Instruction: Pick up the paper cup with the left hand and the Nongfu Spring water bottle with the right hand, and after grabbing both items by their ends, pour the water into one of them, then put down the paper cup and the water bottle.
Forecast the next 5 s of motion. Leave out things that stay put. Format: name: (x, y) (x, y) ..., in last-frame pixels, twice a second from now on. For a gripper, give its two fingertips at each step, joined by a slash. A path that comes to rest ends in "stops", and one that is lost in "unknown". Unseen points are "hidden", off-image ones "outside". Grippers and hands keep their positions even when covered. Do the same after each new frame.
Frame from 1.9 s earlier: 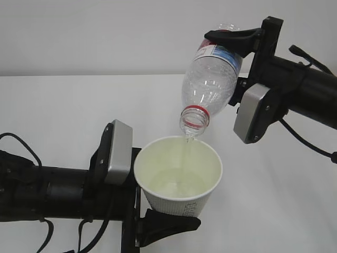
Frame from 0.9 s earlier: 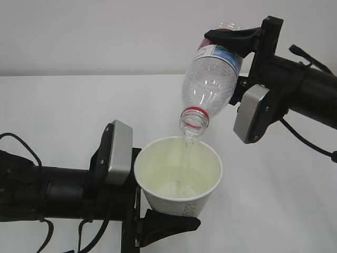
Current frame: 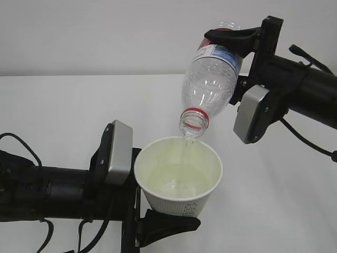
clear plastic water bottle: (212, 77) (213, 76) (213, 76) (213, 77) (213, 77) (213, 75) (214, 74) (215, 70) (218, 61) (223, 48) (229, 35)
robot's right gripper: (206, 67)/(212, 36) (207, 66)/(213, 35) (207, 66)/(213, 35) (207, 66)/(213, 35) (207, 66)/(213, 35) (207, 66)/(214, 35) (206, 67)/(214, 34) (205, 67)/(215, 34) (205, 66)/(218, 32) (204, 65)/(220, 32) (206, 60)/(224, 30)

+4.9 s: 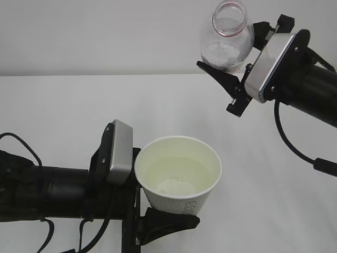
white paper cup: (178, 178) (178, 178) (178, 178) (178, 178) (178, 179) (178, 179) (178, 180) (178, 179) (175, 169) (173, 158) (167, 144)
clear plastic water bottle: (227, 38) (235, 31) (243, 26) (254, 29) (265, 33) (273, 39) (278, 48) (284, 56) (281, 64) (278, 71) (276, 76)
robot's left gripper: (188, 184)/(194, 218) (188, 184)/(194, 218) (188, 184)/(194, 218) (188, 184)/(194, 218) (189, 186)/(194, 220) (189, 186)/(194, 220) (189, 186)/(194, 220) (189, 186)/(194, 220) (189, 185)/(194, 219) (186, 175)/(194, 206) (177, 152)/(190, 176)
robot's right gripper: (205, 62)/(223, 31) (209, 54)/(230, 28) (214, 46)/(237, 24) (223, 45)/(247, 29) (240, 45)/(266, 34) (252, 49)/(278, 39) (262, 57)/(289, 50) (261, 73)/(287, 67) (256, 91)/(281, 86) (255, 95)/(279, 91) (255, 95)/(279, 91)

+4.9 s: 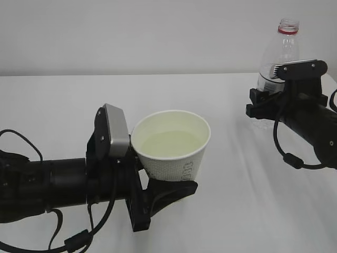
white paper cup: (171, 150) (156, 126) (141, 107) (125, 96) (96, 86) (73, 80) (55, 76) (37, 73) (24, 72) (20, 75) (22, 79)
robot's left gripper: (180, 158)/(192, 184) (166, 135)/(182, 153) (148, 117)/(166, 130) (131, 108)/(150, 118) (102, 98)/(122, 105) (78, 92)/(98, 97) (60, 89)/(81, 93) (43, 87)/(64, 90) (27, 86)/(49, 88) (28, 92)/(49, 93) (27, 98)/(48, 98)

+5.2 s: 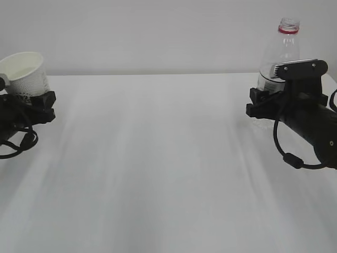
white paper cup: (24, 81) (32, 85) (39, 96) (43, 107) (44, 110) stops
robot's left gripper: (30, 94)/(51, 94) (36, 98)/(56, 99) (42, 107)/(61, 108) (45, 117)/(64, 117) (45, 117)/(65, 118) (42, 114)/(69, 115) (42, 114)/(69, 115) (41, 127)/(68, 127) (34, 135)/(62, 135) (27, 136)/(56, 136) (14, 101)/(45, 103)

